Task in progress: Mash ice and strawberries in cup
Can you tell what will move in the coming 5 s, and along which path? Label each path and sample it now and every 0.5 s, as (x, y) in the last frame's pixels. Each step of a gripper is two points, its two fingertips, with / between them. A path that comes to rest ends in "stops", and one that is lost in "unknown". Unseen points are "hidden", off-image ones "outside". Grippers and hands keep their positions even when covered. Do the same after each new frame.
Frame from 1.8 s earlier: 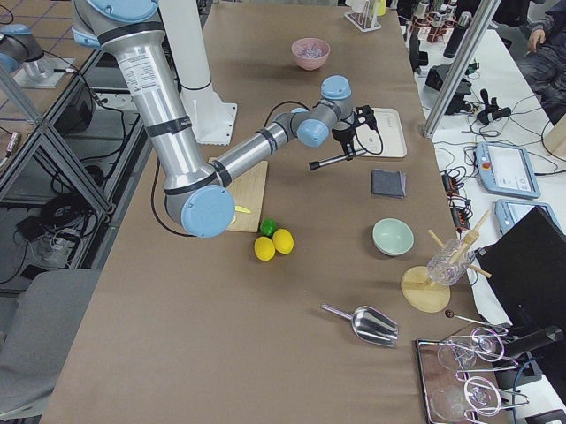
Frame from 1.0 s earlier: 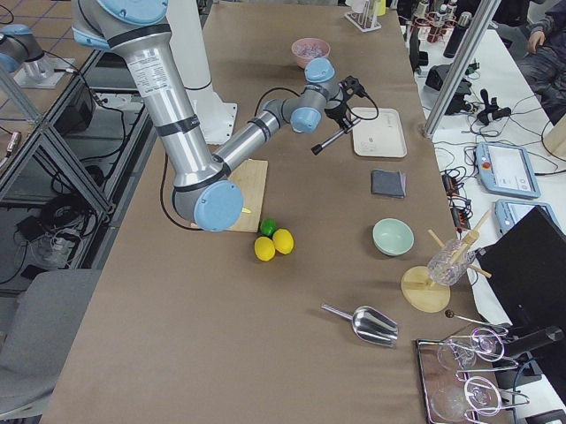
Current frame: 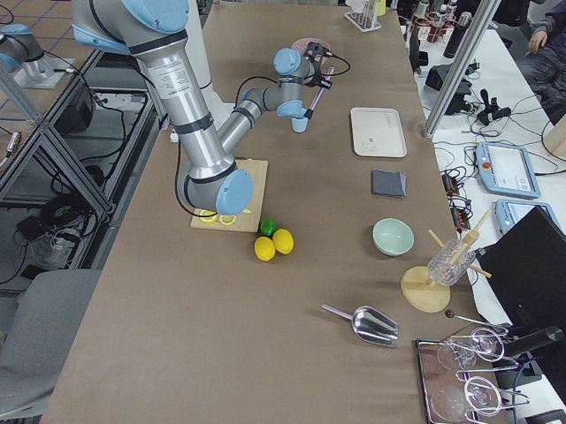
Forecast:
steel muddler with black tip: (320, 93) (310, 87) (304, 85) (298, 84) (302, 85) (306, 86) (310, 87) (309, 95) (309, 102) stops
robot's right gripper: (323, 84)/(328, 87) (311, 78)/(317, 80) (300, 71)/(306, 73) (297, 73)/(303, 75) (301, 78)/(306, 80) (305, 76)/(311, 78) (312, 76)/(317, 78) (311, 85)/(317, 88) (311, 91)/(316, 94) (312, 81)/(317, 84) (313, 80)/(319, 83)

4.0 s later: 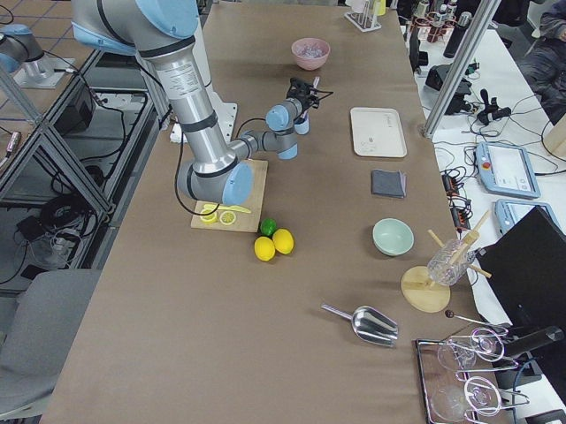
steel muddler with black tip: (309, 102) (310, 101) (310, 100) (311, 99) (313, 94) (313, 89) (313, 83) (313, 77) (321, 112) (330, 151) (336, 187)
robot's right gripper: (311, 91)/(316, 94) (312, 82)/(317, 85) (313, 79)/(319, 82) (314, 87)/(319, 89) (314, 87)/(319, 90) (318, 71)/(324, 74) (318, 54)/(323, 57) (323, 68)/(325, 73) (331, 111)/(331, 117) (344, 153)/(344, 159) (349, 190)/(350, 196)

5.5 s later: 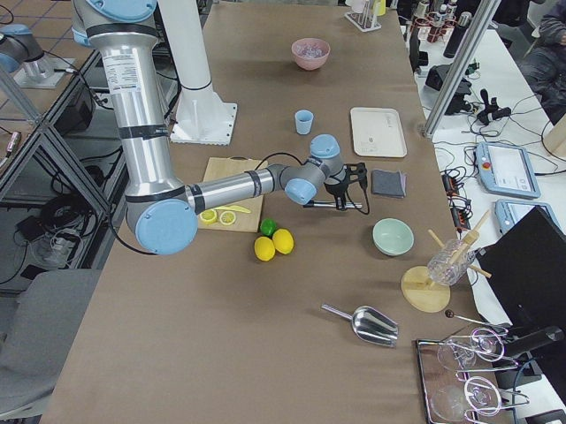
steel muddler with black tip: (333, 205) (325, 206) (318, 207) stops
robot's right gripper: (344, 203)/(345, 209) (335, 204)/(335, 210) (327, 205)/(327, 211) (324, 207)/(324, 212) (323, 207)/(324, 212) (326, 202)/(326, 212) (327, 192)/(328, 210) (345, 195)/(350, 216) (354, 225)/(364, 249) (327, 273)/(336, 302) (301, 289)/(303, 322)

